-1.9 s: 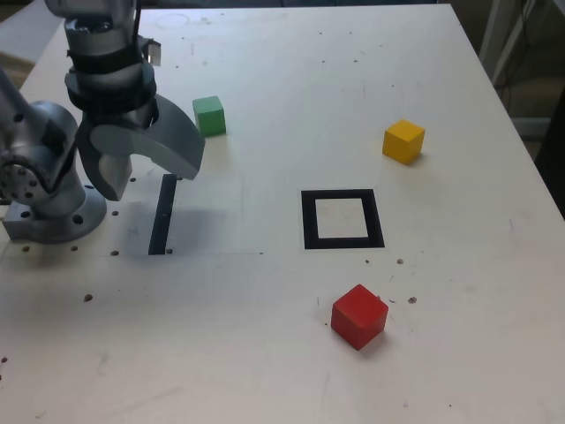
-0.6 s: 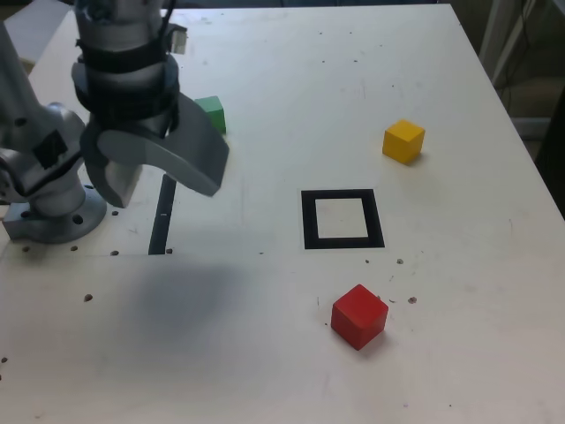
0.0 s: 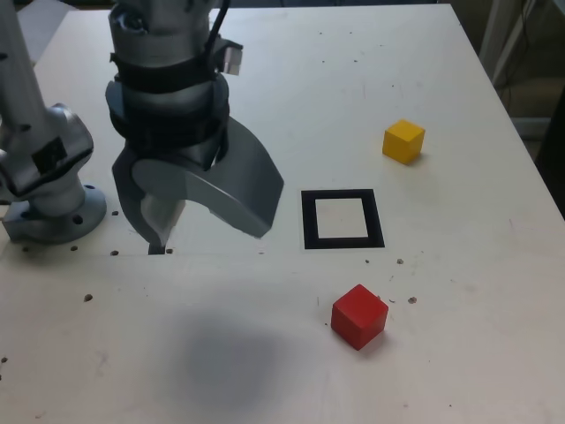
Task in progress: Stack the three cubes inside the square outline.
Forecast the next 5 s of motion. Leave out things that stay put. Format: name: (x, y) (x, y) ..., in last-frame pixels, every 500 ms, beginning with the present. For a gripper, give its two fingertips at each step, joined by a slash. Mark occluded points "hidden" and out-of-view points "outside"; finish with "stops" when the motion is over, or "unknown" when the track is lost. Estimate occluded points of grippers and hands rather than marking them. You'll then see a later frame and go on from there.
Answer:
red cube: (359, 316) (359, 316) (359, 316) (359, 316) (359, 316) (359, 316) (353, 311) (347, 306) (340, 290) (332, 227) (324, 165)
gripper: (271, 250)/(173, 228) (314, 289)/(215, 251) (309, 311)/(240, 239) (352, 338)/(287, 261) (382, 349)/(322, 276) (374, 356)/(322, 290) (359, 337)/(328, 298) (351, 325)/(327, 295) (338, 313)/(323, 295) (345, 248)/(328, 234) (330, 174)/(311, 168)

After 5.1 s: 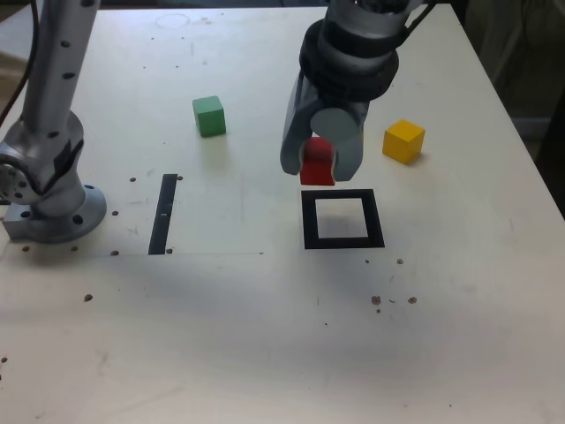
red cube: (318, 162) (335, 195) (334, 202) (338, 205) stops
gripper: (325, 172)/(306, 167) (340, 203)/(321, 201) (343, 212)/(322, 209) (363, 216)/(325, 211) (389, 213)/(315, 202) (403, 179)/(324, 168) (445, 130)/(367, 118) (414, 144)/(353, 102) (429, 161)/(375, 119) (422, 167)/(374, 130) (429, 165)/(380, 128)

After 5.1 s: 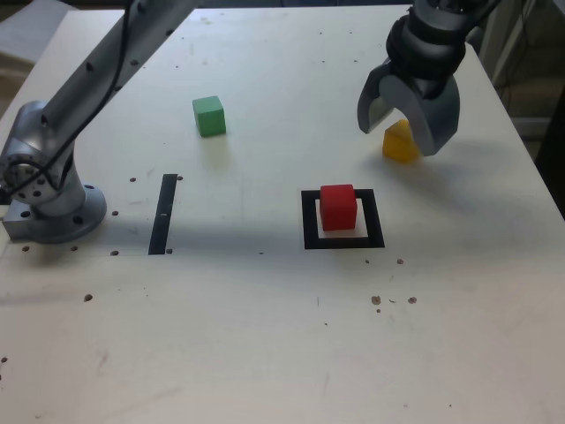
yellow cube: (403, 141) (403, 141) (403, 142) (403, 142) (404, 141) (404, 133) (385, 102) (314, 123) (318, 153) (327, 165) (335, 176)
gripper: (432, 167)/(382, 130) (436, 171)/(387, 134) (426, 165)/(379, 129) (408, 159)/(381, 139) (410, 157)/(391, 144) (415, 156)/(398, 145) (396, 118)/(376, 109) (331, 133)/(307, 127) (325, 166)/(300, 164) (336, 179)/(312, 176) (344, 189)/(320, 186)

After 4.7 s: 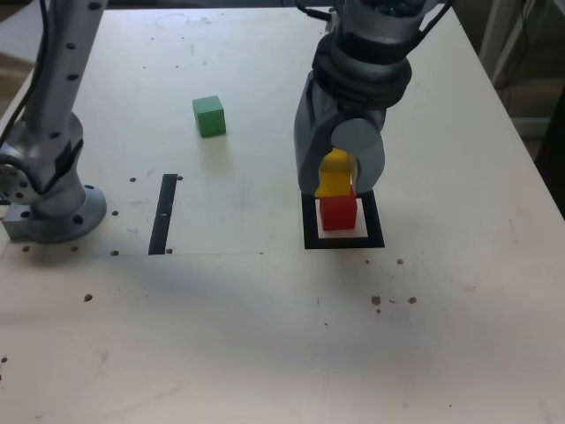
yellow cube: (333, 173) (337, 179) (339, 181) (339, 181) (340, 185) stops
gripper: (341, 186)/(317, 184) (347, 194)/(323, 191) (350, 196)/(326, 193) (351, 193)/(326, 191) (374, 201)/(324, 195) (390, 193)/(314, 182) (337, 133)/(259, 119) (267, 90)/(198, 78) (243, 109)/(183, 106) (233, 127)/(181, 122) (231, 130)/(192, 128)

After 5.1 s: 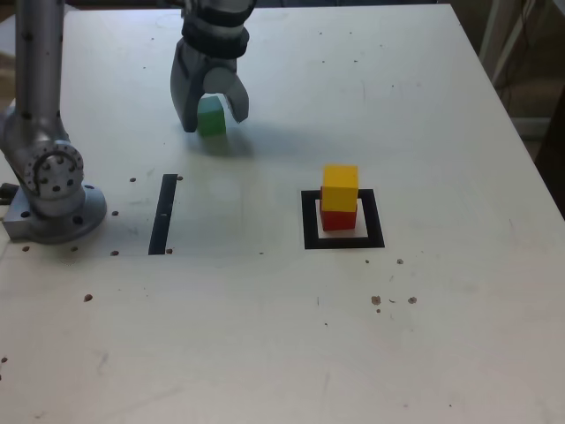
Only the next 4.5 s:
green cube: (209, 117) (213, 114) (232, 104) (272, 102) (298, 123) (323, 145) (339, 158) (337, 155) (337, 162) (336, 163)
gripper: (230, 129)/(193, 128) (222, 127)/(197, 127) (242, 111)/(216, 108) (288, 111)/(258, 104) (329, 121)/(303, 116) (340, 152)/(314, 146) (347, 171)/(321, 164) (356, 173)/(319, 163) (390, 184)/(314, 162) (391, 172)/(310, 151)

